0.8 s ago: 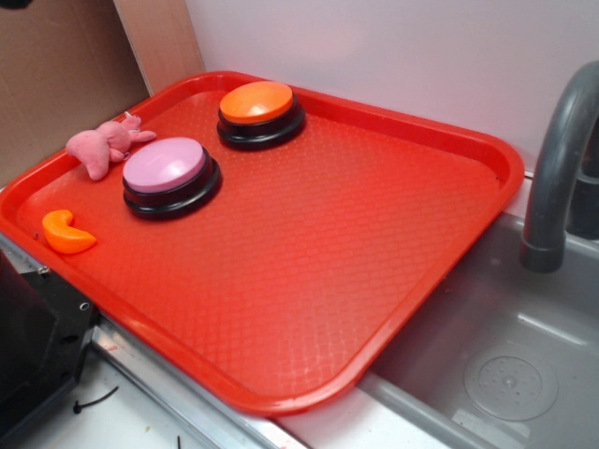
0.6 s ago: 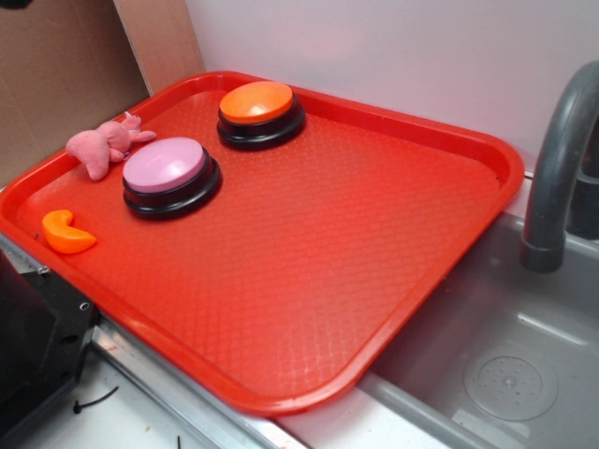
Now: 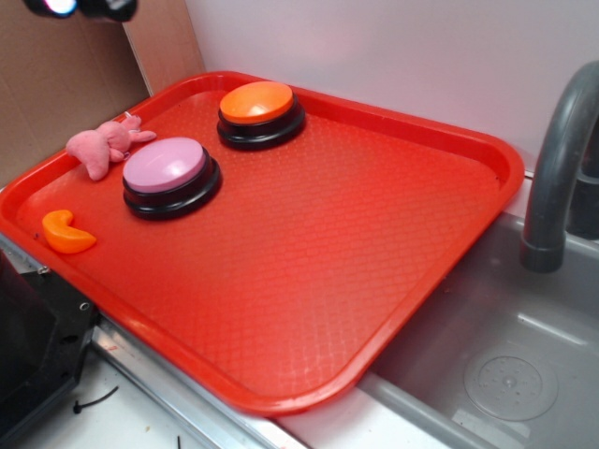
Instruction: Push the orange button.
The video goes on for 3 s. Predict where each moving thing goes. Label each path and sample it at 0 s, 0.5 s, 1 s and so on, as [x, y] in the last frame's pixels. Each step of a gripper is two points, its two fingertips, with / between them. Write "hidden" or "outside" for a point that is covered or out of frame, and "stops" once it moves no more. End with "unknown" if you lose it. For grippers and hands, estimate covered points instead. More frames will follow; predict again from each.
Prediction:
robot's right gripper: [92, 20]/[139, 25] [168, 49]/[217, 59] [180, 53]/[231, 66] [209, 63]/[261, 74] [227, 98]/[270, 112] [239, 93]/[279, 112] [226, 77]/[267, 96]

